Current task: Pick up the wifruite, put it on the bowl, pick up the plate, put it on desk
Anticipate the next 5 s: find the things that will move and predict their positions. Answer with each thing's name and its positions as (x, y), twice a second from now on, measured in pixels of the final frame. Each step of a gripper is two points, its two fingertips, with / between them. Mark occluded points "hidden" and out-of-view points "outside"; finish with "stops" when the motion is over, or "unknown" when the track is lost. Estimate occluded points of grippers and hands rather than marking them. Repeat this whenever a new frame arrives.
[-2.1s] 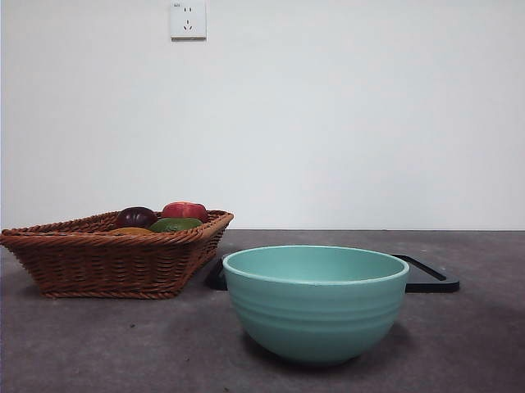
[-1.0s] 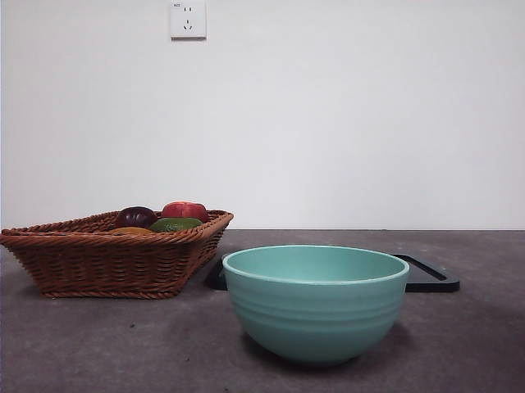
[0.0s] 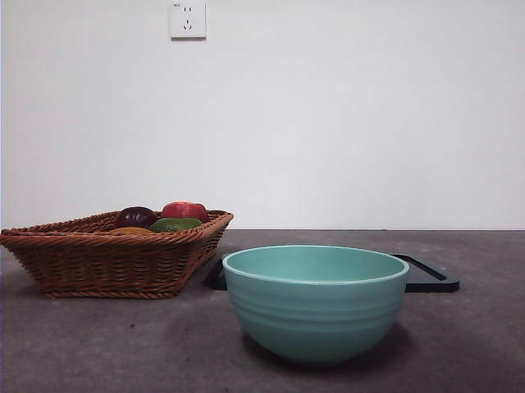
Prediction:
brown kiwifruit: (130, 248) (130, 248) (130, 248) (130, 248) (130, 248) (130, 248) (130, 248) (130, 248) (129, 248) (134, 211) (176, 135)
left gripper: outside outside outside outside outside (4, 43)/(57, 0) (83, 123)/(148, 93) (101, 206)/(165, 197) (104, 243)/(159, 240) (112, 207)/(156, 205) (145, 132)/(201, 131)

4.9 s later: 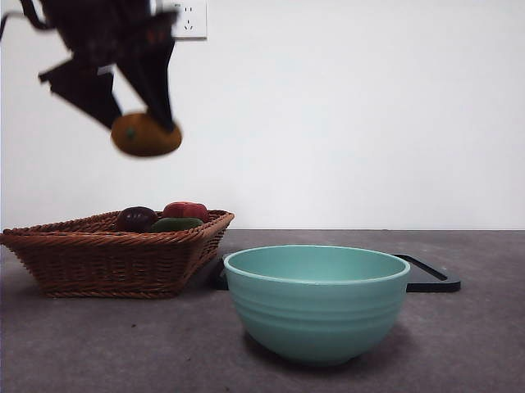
brown kiwifruit: (146, 135) (249, 136) (306, 237) (316, 294) (317, 303) (318, 305) stops
left gripper: (117, 131)/(171, 131) (214, 136)/(277, 132) (276, 235)/(337, 243) (286, 288)/(351, 301) (266, 174)/(327, 162) (193, 46)/(244, 6) (84, 53)/(120, 0) (66, 65)/(100, 0) (73, 61)/(107, 0) stops
right gripper: outside outside outside outside outside outside outside outside (426, 111)/(481, 156) (359, 235)/(403, 249) (360, 272)/(371, 274)

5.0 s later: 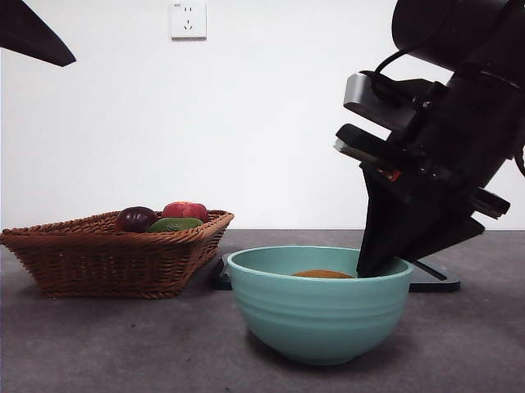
teal bowl: (320, 304) (302, 219) (313, 225) (315, 246) stops
left gripper: (73, 61)/(107, 0) (73, 61)/(107, 0) (73, 61)/(107, 0) (73, 61)/(107, 0) (73, 61)/(107, 0) (75, 61)/(108, 0) (75, 61)/(108, 0) (75, 61)/(108, 0) (89, 54)/(122, 0) (195, 51)/(231, 1) (272, 129)/(308, 107)
right gripper: (361, 275)/(372, 277) (348, 203)/(358, 205) (350, 214)/(357, 215) (349, 233)/(356, 234) (344, 219)/(364, 222) (391, 61)/(413, 73) (452, 37)/(474, 58) (475, 49)/(494, 75) (476, 49)/(495, 75) (480, 45)/(498, 71) outside

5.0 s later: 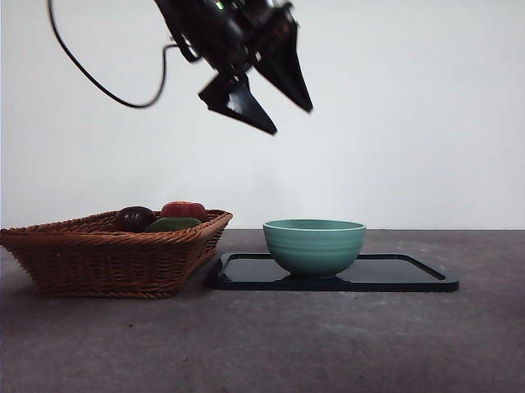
brown kiwifruit: hidden hidden hidden hidden hidden hidden (321, 199) (297, 108) (207, 12) (146, 55) (127, 175)
left gripper: (275, 133)/(311, 111) (304, 204)/(339, 199) (311, 241)/(338, 238) (311, 248)/(338, 245) (312, 249)/(336, 247) (312, 245)/(336, 243) (311, 209)/(337, 208) (285, 102)/(314, 97) (187, 3)/(224, 3) (124, 42)/(169, 42) (109, 166)/(151, 167)

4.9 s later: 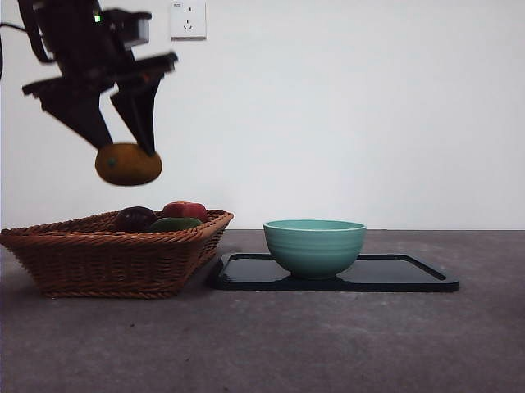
brown kiwifruit: (128, 165) (122, 216) (119, 248) (121, 247) stops
left gripper: (111, 155)/(153, 156) (105, 208)/(146, 207) (99, 242)/(143, 240) (98, 202)/(151, 194) (93, 90)/(140, 60) (67, 38)/(103, 0) (67, 38)/(103, 0) (67, 38)/(103, 0) (68, 38)/(103, 0) stops
right gripper: outside outside outside outside outside outside outside (391, 7)/(430, 30) (361, 145)/(398, 156) (347, 222)/(380, 228) (351, 236)/(361, 238)

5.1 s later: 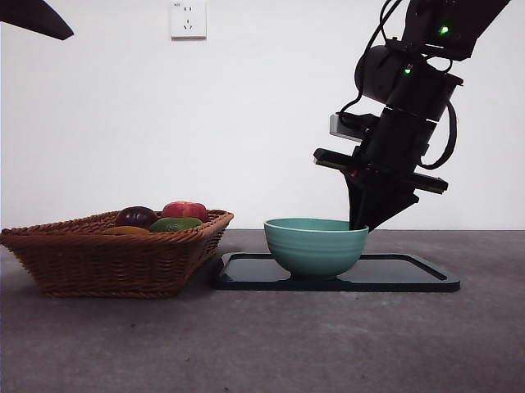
teal bowl: (316, 248) (337, 124) (336, 168) (317, 278) (313, 302) stops
left gripper: (71, 35)/(107, 0) (71, 35)/(107, 0) (71, 35)/(107, 0) (71, 35)/(107, 0) (71, 35)/(107, 0) (71, 35)/(107, 0) (71, 35)/(107, 0) (71, 35)/(107, 0) (72, 29)/(107, 0) (75, 0)/(109, 0) (75, 0)/(109, 0)
right gripper: (352, 238)/(358, 239) (377, 116)/(385, 117) (377, 151)/(387, 152) (360, 251)/(372, 252) (345, 272)/(373, 268) (352, 122)/(388, 133) (421, 16)/(451, 28) (443, 0)/(468, 14) (443, 0)/(468, 14) outside outside

